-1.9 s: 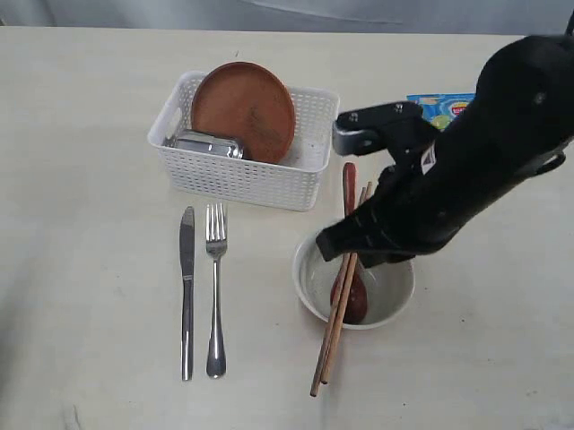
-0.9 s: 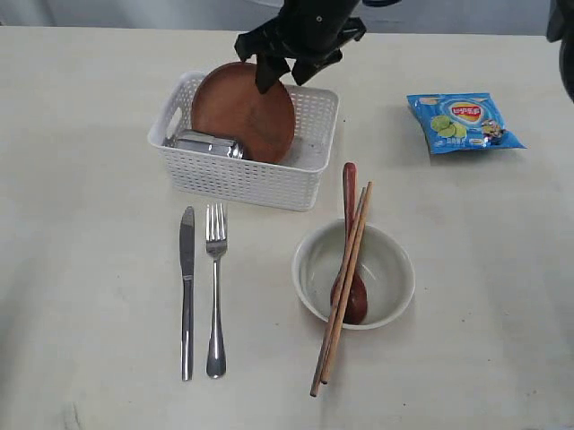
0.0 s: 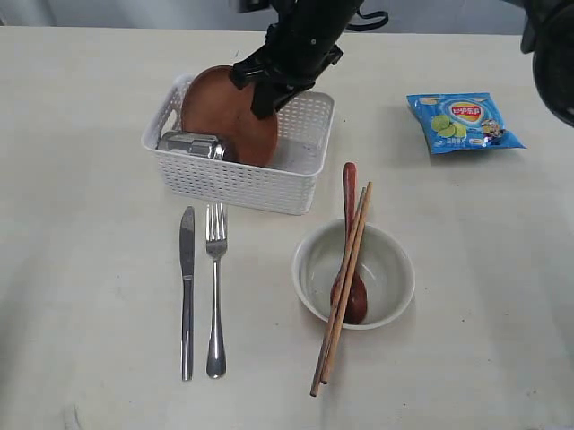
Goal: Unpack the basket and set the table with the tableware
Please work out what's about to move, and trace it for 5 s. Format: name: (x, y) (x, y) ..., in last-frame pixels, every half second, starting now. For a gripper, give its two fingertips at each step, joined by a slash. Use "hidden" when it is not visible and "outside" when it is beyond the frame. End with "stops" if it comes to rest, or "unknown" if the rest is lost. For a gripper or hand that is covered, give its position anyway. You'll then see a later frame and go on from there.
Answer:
brown wooden plate: (230, 119) (290, 60) (388, 69) (289, 72) (286, 54) (360, 105) (365, 120) (353, 131) (348, 144) stops
white plastic basket: (239, 145) (239, 145) (222, 145) (146, 146) (104, 148) stops
shiny steel cup: (196, 157) (204, 160) (189, 161) (122, 165) (78, 169) stops
robot's right gripper: (253, 114)/(262, 111) (307, 24)/(318, 18) (404, 77)/(418, 76) (292, 75)/(304, 78) (339, 30)/(351, 35) (388, 106)/(398, 112) (388, 130)/(397, 136) (375, 146)/(385, 152) (383, 146)/(412, 158) (442, 121)/(499, 124) (441, 127)/(476, 129)

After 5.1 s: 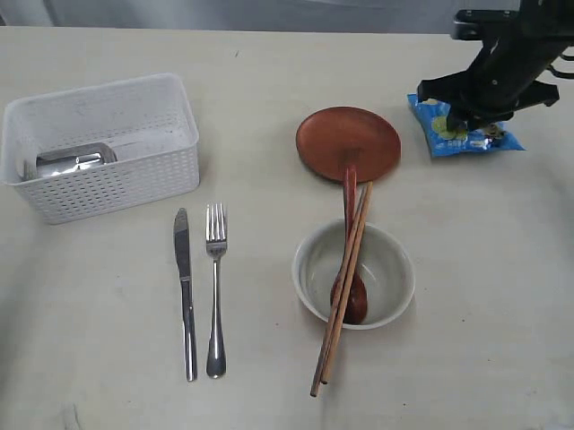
blue chip bag: (464, 125) (465, 122) (466, 125) (456, 110) (433, 77) (365, 84) (344, 104) (346, 108) (343, 108) (343, 122) (347, 129)
robot's right gripper: (447, 128)/(468, 128) (449, 126)/(468, 126) (421, 147)/(482, 146) (447, 135)/(456, 135) (448, 100)/(450, 99) (367, 113)/(368, 113) (347, 134)/(392, 116) (357, 123)/(404, 110) (354, 119)/(403, 106) (352, 134)/(425, 117) (361, 140)/(430, 134)

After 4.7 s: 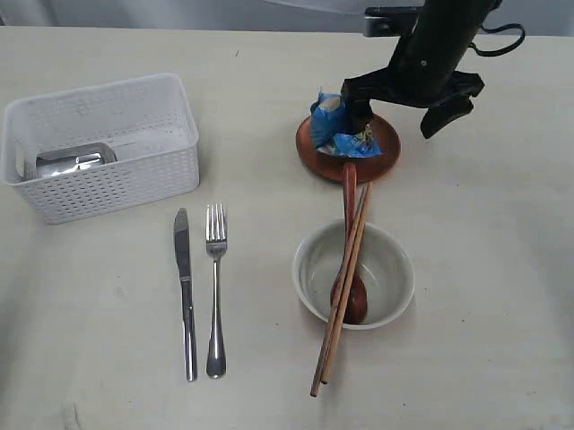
blue chip bag: (343, 128) (350, 130) (356, 133) (355, 134) (354, 136) (356, 138) (360, 142) (356, 143) stops
robot's right gripper: (350, 139)/(421, 134) (367, 144)/(435, 134) (362, 135)/(432, 132) (348, 129)/(415, 127) (315, 99)/(378, 104) (347, 97)/(352, 96) (349, 132)/(349, 132) (351, 104)/(351, 104) (344, 145)/(344, 145) (338, 142)/(338, 142) (337, 123)/(337, 123)

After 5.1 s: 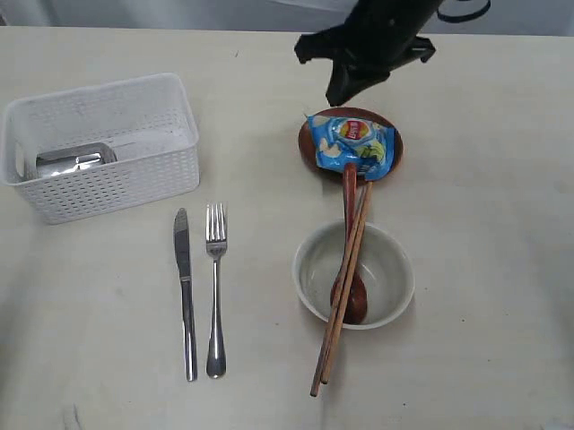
robot's right gripper: (329, 101)/(329, 101) (211, 70)/(241, 77) (135, 89)/(156, 90) outside outside outside outside outside outside outside outside

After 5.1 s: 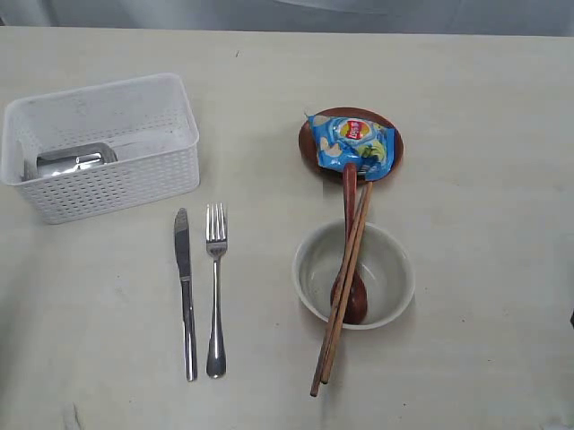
shiny steel cup: (78, 169) (78, 169) (78, 169) (78, 169) (78, 169) (78, 169) (78, 169) (79, 170) (81, 172) (82, 161) (80, 150)
robot's left gripper: outside outside outside outside outside outside (29, 83)/(89, 96) (60, 130)/(72, 173) (78, 148)/(84, 191) (78, 138)/(85, 179) (67, 73)/(67, 73)

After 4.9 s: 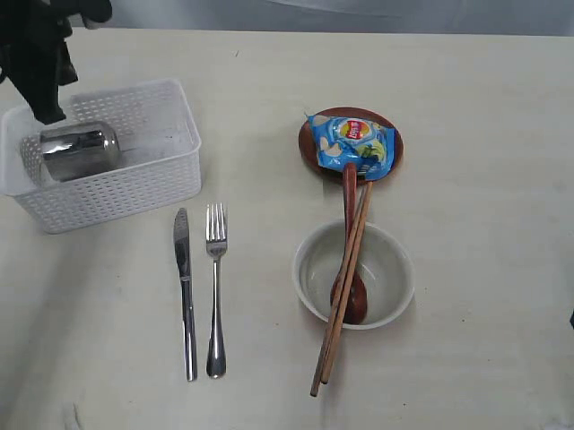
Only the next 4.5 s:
white plastic basket: (104, 155) (104, 155) (103, 153) (106, 146) (114, 135) (116, 133) (130, 131) (149, 129) (150, 128) (135, 129)
shiny steel cup: (80, 150) (80, 150) (80, 149) (90, 141) (124, 124) (138, 123) (155, 121) (175, 118) (179, 117) (167, 117)
robot's left gripper: (69, 84)/(69, 84) (29, 116)/(61, 132) (25, 145)/(64, 141) (55, 148)/(90, 141) (96, 130)/(111, 125) (124, 101)/(124, 101) (101, 125)/(135, 112) (157, 111)/(182, 93) (90, 105)/(120, 101) (115, 62)/(144, 52)

